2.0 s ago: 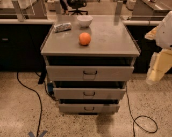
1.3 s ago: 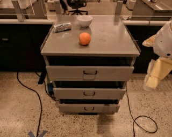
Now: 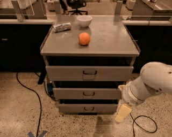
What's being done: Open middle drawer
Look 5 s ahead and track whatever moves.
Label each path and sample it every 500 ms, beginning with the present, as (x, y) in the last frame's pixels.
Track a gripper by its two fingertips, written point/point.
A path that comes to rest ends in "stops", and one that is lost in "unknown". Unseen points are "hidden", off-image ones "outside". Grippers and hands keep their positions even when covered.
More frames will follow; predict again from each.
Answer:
robot gripper: (119, 87)/(117, 122) (118, 90)/(114, 124) (115, 92)/(110, 125) (110, 93)/(106, 124) (106, 94)/(102, 124) (108, 95)/(102, 123) (110, 96)/(103, 121) (106, 95)/(100, 119) (102, 90)/(95, 113) (103, 89)/(95, 111) (105, 89)/(96, 110)

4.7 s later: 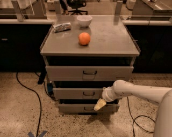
gray drawer with black handle: (89, 90) (89, 90) (89, 90) (89, 90) (89, 90) (89, 91) (89, 91) (89, 93) (89, 94) stops
robot gripper: (103, 89)/(95, 110) (106, 90)/(97, 110) (105, 88)/(96, 108) (103, 84)/(94, 105) (101, 84)/(93, 104) (100, 86)/(92, 104) (101, 87)/(93, 106) (103, 89)/(95, 108) (103, 91)/(95, 109) (102, 91)/(94, 110) (102, 94)/(95, 112)

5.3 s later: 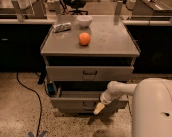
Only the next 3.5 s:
gray drawer with black handle: (89, 96) (89, 96) (89, 97) (89, 98) (89, 101) (89, 103) (89, 104) (89, 105)
robot gripper: (102, 96)/(95, 113) (102, 99)/(96, 117) (102, 101)/(96, 119) (103, 102)/(98, 121) (106, 107)/(100, 127) (108, 111)/(102, 130) (109, 113)/(102, 133) (109, 115)/(102, 136)

